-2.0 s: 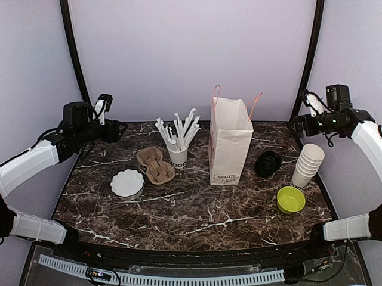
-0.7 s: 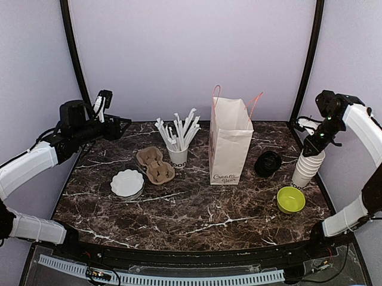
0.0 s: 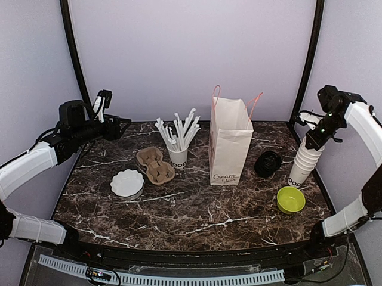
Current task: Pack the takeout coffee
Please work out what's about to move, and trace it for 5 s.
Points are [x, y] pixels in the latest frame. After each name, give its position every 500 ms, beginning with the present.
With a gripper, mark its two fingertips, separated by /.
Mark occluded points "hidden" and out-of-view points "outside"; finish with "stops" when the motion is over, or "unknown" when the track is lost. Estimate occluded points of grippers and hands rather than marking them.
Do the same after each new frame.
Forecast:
white paper cup: [309, 153] [309, 145] [312, 128] [280, 155] [249, 192] [192, 205] [182, 203] stops
robot's left gripper: [119, 119]/[130, 122] [119, 118]/[130, 121] [119, 118]/[130, 122] [118, 120]/[129, 124] [114, 123]/[127, 127] [113, 124]/[126, 128] [111, 122]/[124, 126] stops
robot's right gripper: [307, 146]/[308, 146] [308, 141]/[308, 141] [313, 126]/[313, 126] [284, 153]/[284, 153] [254, 192]/[254, 192] [197, 206]/[197, 206] [183, 207]/[183, 207] [186, 210]/[185, 204] [240, 192]/[239, 186] [269, 172]/[271, 168] [267, 170]/[270, 165]

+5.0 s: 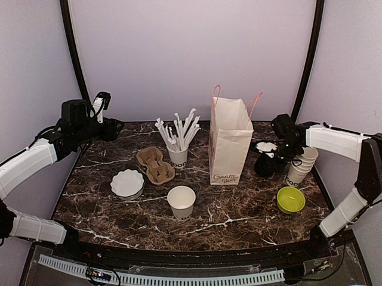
black cup lid: [270, 161] [270, 161] [270, 161] [270, 161] [274, 151] [268, 127] [251, 105] [229, 108] [224, 108] [223, 109] [222, 112]
robot's left gripper: [111, 121]/[124, 124] [111, 121]/[124, 124] [111, 121]/[124, 124] [111, 121]/[124, 124] [111, 121]/[124, 124] [128, 122]/[138, 127] [174, 123]/[180, 138] [196, 100]/[212, 125] [210, 109]/[224, 138] [210, 105]/[225, 131] [215, 104]/[228, 129]
robot's right gripper: [268, 170]/[271, 165] [267, 168]/[268, 165] [266, 168]/[268, 165] [266, 169]/[268, 166] [269, 160]/[269, 159] [279, 120]/[279, 119] [260, 106]/[260, 105] [232, 117]/[230, 116] [231, 117]/[229, 116] [230, 118]/[229, 117] [228, 121]/[227, 120]

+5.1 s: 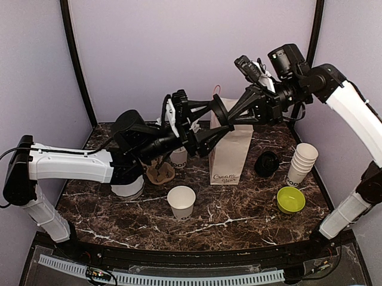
black cup lid: [221, 112] [215, 126] [183, 167] [173, 186] [177, 189] [179, 192] [181, 194] stops
robot's left gripper: [215, 104]/[228, 129] [207, 118]/[218, 139] [170, 164]/[179, 182] [164, 178]/[174, 195] [171, 181]/[180, 198] [172, 184]/[180, 201] [176, 186]/[184, 202] [177, 186]/[187, 207] [164, 162]/[179, 186] [152, 178]/[168, 183] [161, 182]/[174, 182]
robot's right gripper: [228, 121]/[227, 120] [250, 148]/[246, 136] [237, 190]/[236, 181] [231, 197]/[231, 188] [232, 197]/[231, 188] [231, 198]/[230, 188] [232, 198]/[231, 189] [232, 200]/[231, 189] [228, 176]/[228, 166] [218, 188]/[221, 185] [204, 198]/[207, 198]

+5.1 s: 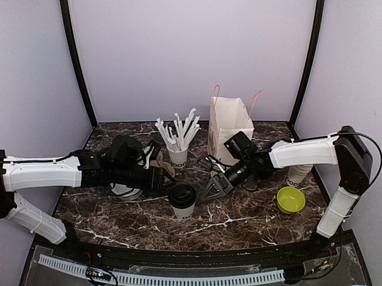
white paper cup: [183, 203] [182, 203] [181, 203] [181, 203] [181, 203] [181, 203] [181, 201] [182, 197] [184, 195] stops
black cup lid: [182, 195] [181, 196] [180, 196] [180, 196] [180, 196] [180, 196] [180, 193] [181, 187] [184, 187] stops
robot's left gripper: [163, 183]/[175, 183] [168, 187]/[177, 187] [172, 187]/[179, 187] [171, 188]/[177, 188] [159, 190]/[170, 190] [157, 174]/[166, 174] [164, 180]/[175, 181] [162, 182]/[173, 182] [166, 183]/[176, 184] [169, 185]/[179, 185] [171, 184]/[179, 184]
robot's right gripper: [202, 199]/[204, 199] [195, 195]/[197, 195] [194, 196]/[196, 196] [193, 194]/[196, 193] [191, 189]/[194, 186] [199, 196]/[202, 191] [191, 207]/[195, 203] [196, 191]/[200, 188] [196, 195]/[200, 192] [199, 190]/[203, 188] [198, 188]/[201, 187]

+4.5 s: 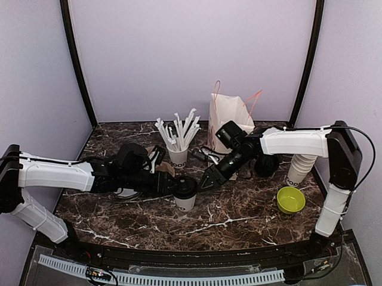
robot's left gripper: [169, 185]/[179, 185] [171, 184]/[179, 184] [171, 184]/[179, 185] [168, 185]/[178, 185] [156, 173]/[165, 172] [162, 186]/[169, 183] [165, 188]/[171, 185] [161, 184]/[167, 182] [164, 188]/[170, 186] [168, 190]/[172, 188] [164, 189]/[170, 187]
robot's right gripper: [199, 190]/[203, 188] [198, 188]/[201, 187] [197, 187]/[201, 186] [196, 185]/[200, 185] [195, 181]/[199, 180] stops

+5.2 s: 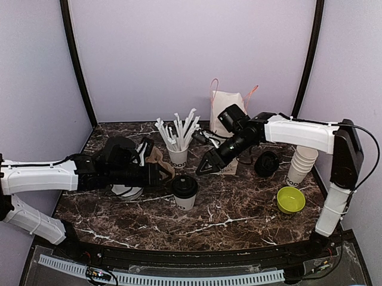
white paper cup: [185, 194] [185, 194] [185, 194] [185, 194] [185, 194] [167, 172] [104, 156] [91, 161] [92, 164] stops
black cup lid: [184, 187] [184, 187] [184, 187] [184, 187] [184, 187] [164, 163] [101, 149] [88, 154] stops
robot's left gripper: [162, 178]/[172, 177] [164, 152]/[184, 167] [175, 166]/[189, 188] [176, 172]/[189, 193] [179, 176]/[190, 193] [161, 157]/[175, 171] [81, 138]/[98, 140] [80, 150]/[96, 151] [80, 153]/[99, 154] [92, 119]/[109, 119] [152, 130]/[166, 141]
robot's right gripper: [197, 173]/[202, 171] [222, 174]/[222, 161] [253, 169]/[259, 154] [252, 168]/[258, 153] [252, 169]/[257, 154] [251, 170]/[256, 156] [251, 170]/[256, 156] [250, 173]/[255, 157] [248, 175]/[253, 159] [262, 153]/[268, 141] [296, 146]/[305, 138]

